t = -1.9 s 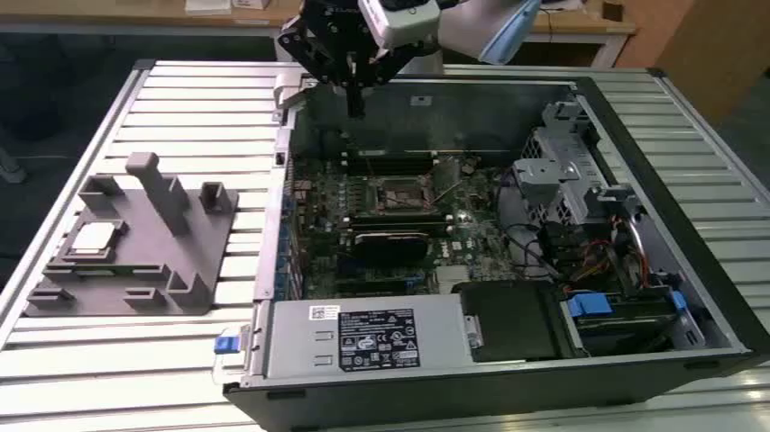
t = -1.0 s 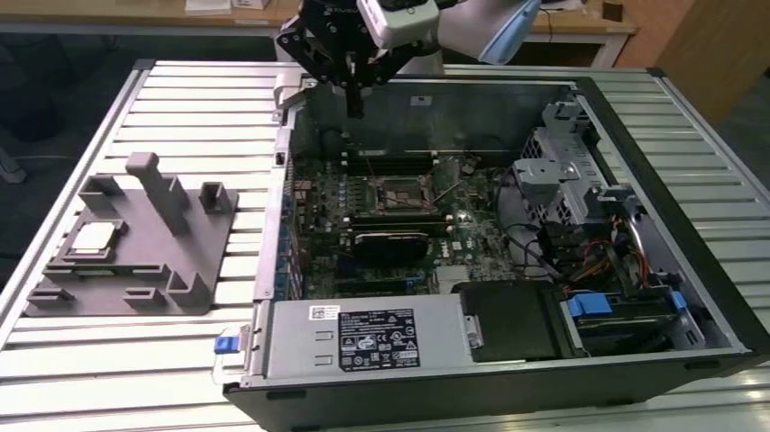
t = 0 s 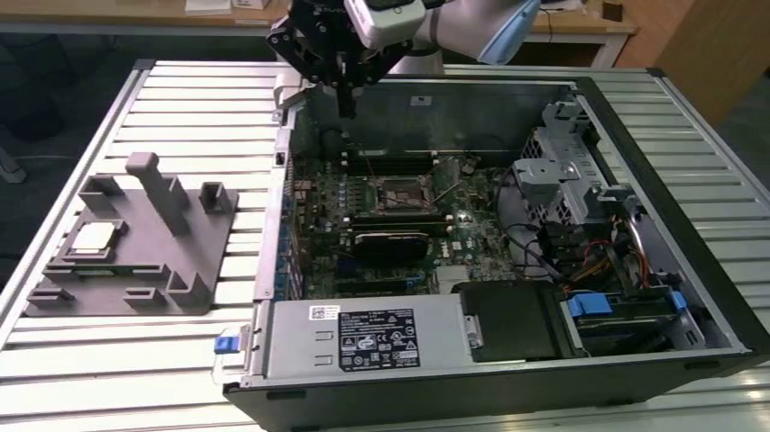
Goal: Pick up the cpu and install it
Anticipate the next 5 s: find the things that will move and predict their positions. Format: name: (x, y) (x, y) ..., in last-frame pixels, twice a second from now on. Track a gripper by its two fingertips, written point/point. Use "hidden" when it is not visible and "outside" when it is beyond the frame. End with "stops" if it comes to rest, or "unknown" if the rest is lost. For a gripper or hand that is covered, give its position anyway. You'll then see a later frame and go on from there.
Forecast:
gripper: (346, 113)/(346, 113) (341, 113)/(341, 113) (336, 113)/(335, 113) (331, 113)/(331, 113) (327, 113)/(326, 113) (323, 113)/(322, 113) (318, 113)/(318, 113) (314, 113)/(314, 113) (310, 113)/(309, 113) (306, 113)/(305, 113) (302, 113)/(301, 113)

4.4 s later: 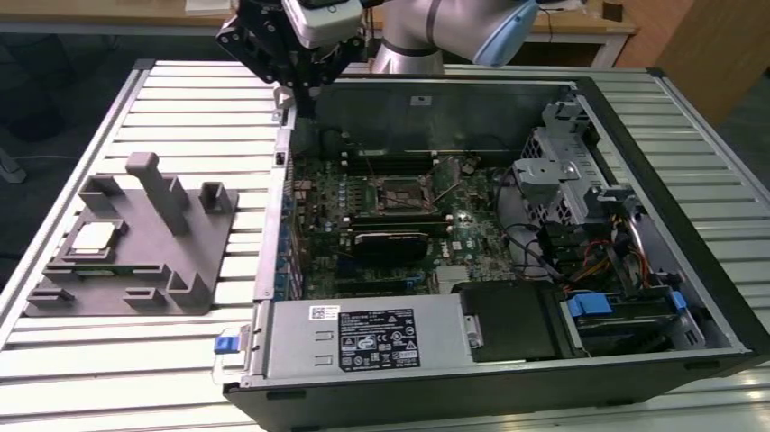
gripper: (306, 113)/(306, 113) (303, 113)/(302, 113) (299, 113)/(298, 113) (295, 113)/(294, 113) (290, 113)/(290, 113) (286, 113)/(285, 113) (280, 113)/(280, 113) (275, 113)/(275, 113) (270, 113)/(269, 113) (264, 113)/(264, 113) (259, 113)/(258, 113)

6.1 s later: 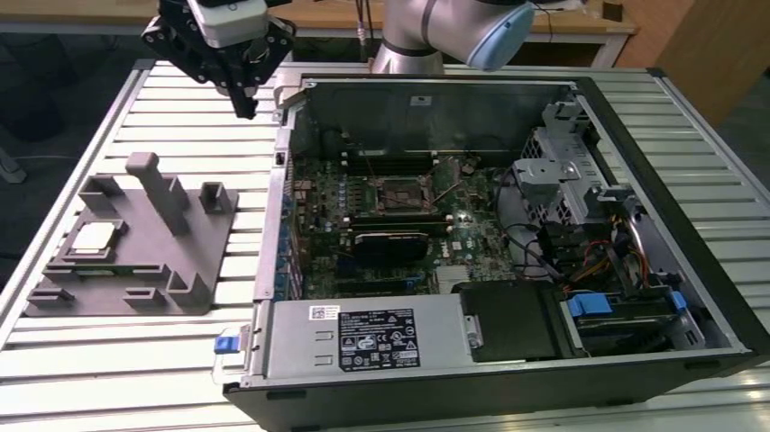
gripper: (247, 113)/(247, 113) (243, 113)/(242, 113) (238, 113)/(237, 113) (231, 113)/(230, 113) (225, 113)/(224, 113) (217, 113)/(216, 113) (209, 113)/(208, 113) (200, 113)/(199, 113) (190, 113)/(189, 113) (180, 113)/(179, 113) (170, 113)/(169, 113)

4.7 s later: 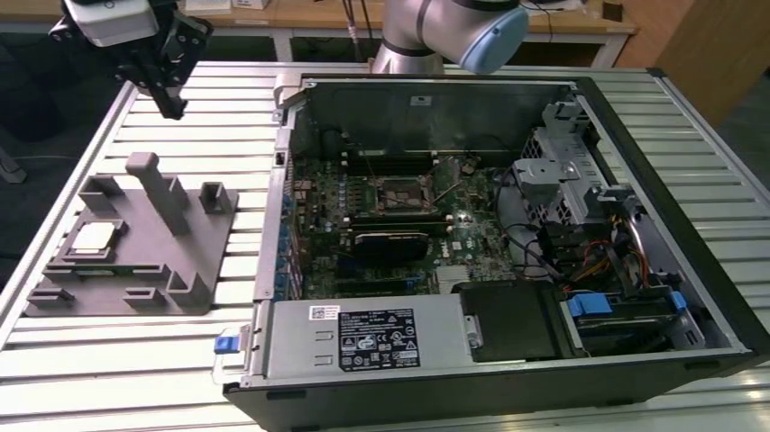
gripper: (176, 113)/(175, 113) (166, 113)/(166, 113) (157, 113)/(156, 113) (147, 113)/(147, 113) (139, 113)/(139, 113) (131, 113)/(130, 113) (123, 113)/(123, 113) (117, 113)/(116, 113) (109, 113)/(109, 113) (101, 113)/(101, 113) (95, 116)/(94, 116)

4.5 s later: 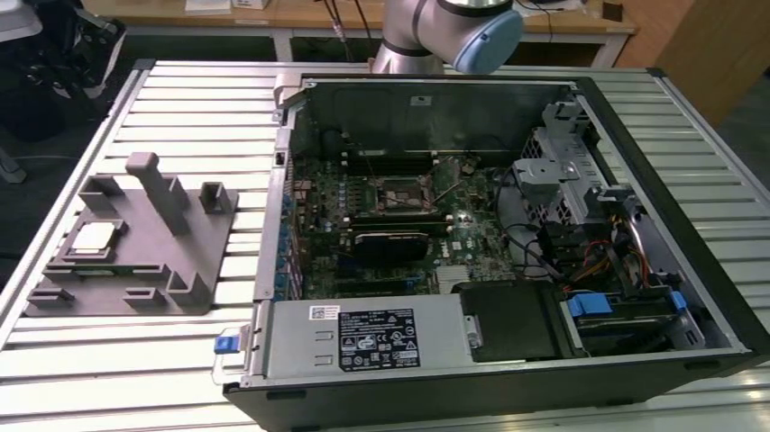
gripper: (101, 113)/(101, 113) (95, 116)/(94, 116) (91, 121)/(91, 121) (89, 126)/(88, 126) (85, 130)/(85, 130) (82, 134)/(81, 134) (78, 137)/(77, 137) (75, 142)/(74, 142) (76, 153)/(75, 153) (77, 159)/(77, 159) (80, 165)/(79, 165)

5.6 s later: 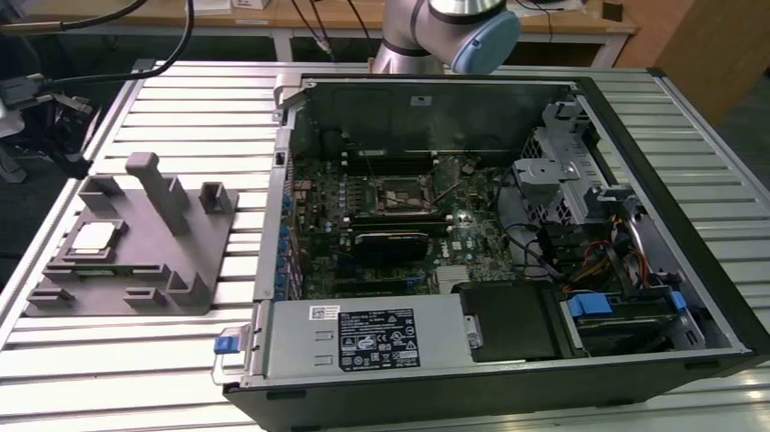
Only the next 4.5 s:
gripper: (82, 172)/(82, 172) (84, 174)/(83, 174) (84, 174)/(83, 174) (84, 174)/(84, 174) (86, 177)/(86, 177) (88, 183)/(87, 183) (82, 188)/(82, 188) (76, 193)/(75, 193) (73, 198)/(72, 198) (73, 203)/(73, 203)

